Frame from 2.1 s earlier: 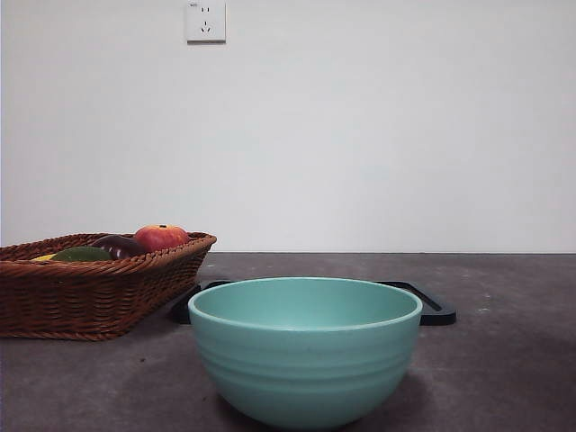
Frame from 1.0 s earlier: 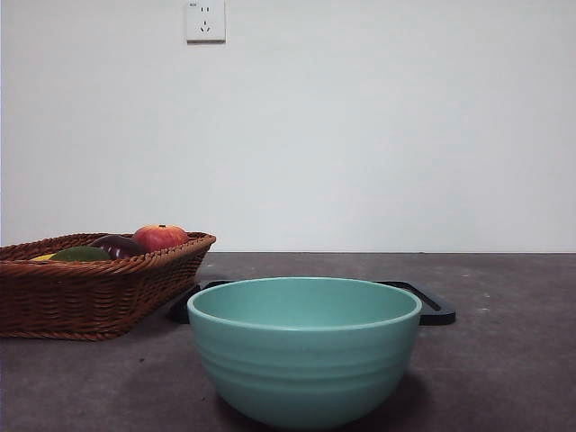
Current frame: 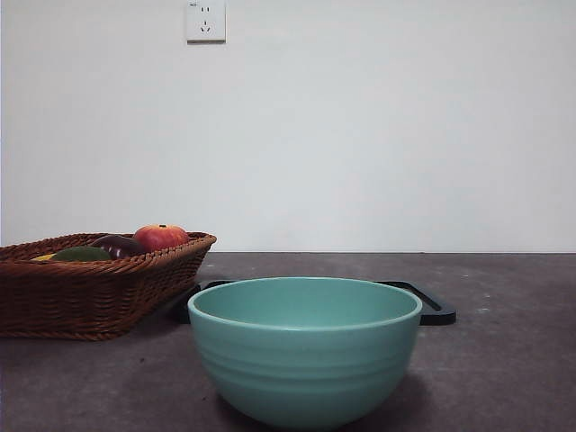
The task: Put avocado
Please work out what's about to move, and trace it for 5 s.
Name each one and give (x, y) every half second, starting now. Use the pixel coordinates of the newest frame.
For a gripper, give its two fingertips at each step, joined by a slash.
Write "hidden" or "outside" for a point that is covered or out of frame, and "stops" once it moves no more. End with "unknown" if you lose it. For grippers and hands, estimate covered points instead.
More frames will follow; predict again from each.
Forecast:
green avocado: (80, 267) (80, 267) (80, 267) (80, 267) (83, 254) (96, 228) (199, 154) (280, 292) (293, 323) (299, 334) (300, 335)
left gripper: outside outside (27, 100)/(103, 89) (32, 262)/(118, 258) (48, 262)/(115, 261) (69, 230)/(120, 229) (163, 165)/(229, 147) (248, 302)/(308, 305) (275, 276)/(342, 268) (303, 210)/(380, 183) (156, 42)/(232, 8)

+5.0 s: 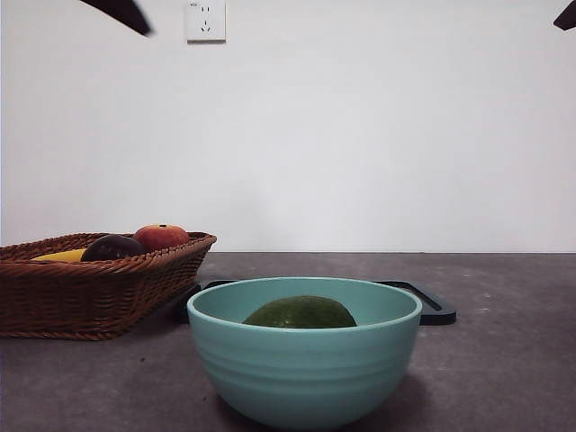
green avocado: (300, 335) (300, 335) (300, 335) (300, 335) (299, 322) (300, 277) (306, 213) (304, 262) stops
teal bowl: (305, 349) (305, 349) (305, 349) (305, 349) (303, 336) (300, 292) (305, 225) (306, 269) stops
right gripper: (508, 0)/(556, 26) (467, 5)/(518, 97) (376, 176)/(432, 221) (352, 295)/(389, 301) (356, 306)/(368, 301) (353, 267)/(363, 264) (351, 209)/(359, 208) (347, 240)/(360, 241) (352, 181)/(387, 190) outside (496, 1)/(520, 24)

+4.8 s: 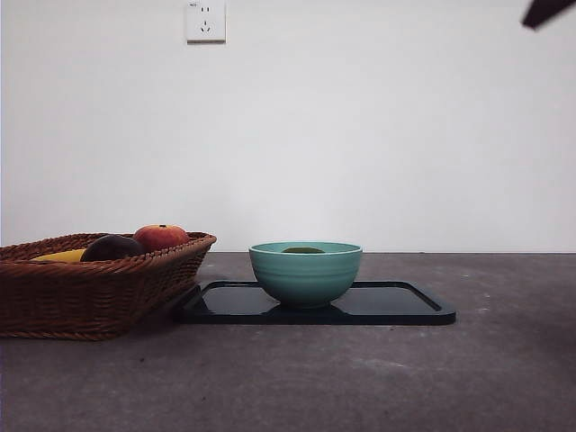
right gripper: (495, 0)/(527, 26) (497, 3)/(509, 21) (489, 4)/(497, 13) (489, 4)/(497, 13) (489, 4)/(497, 13) (489, 4)/(497, 13) (489, 4)/(497, 13) (488, 4)/(496, 13) outside outside outside

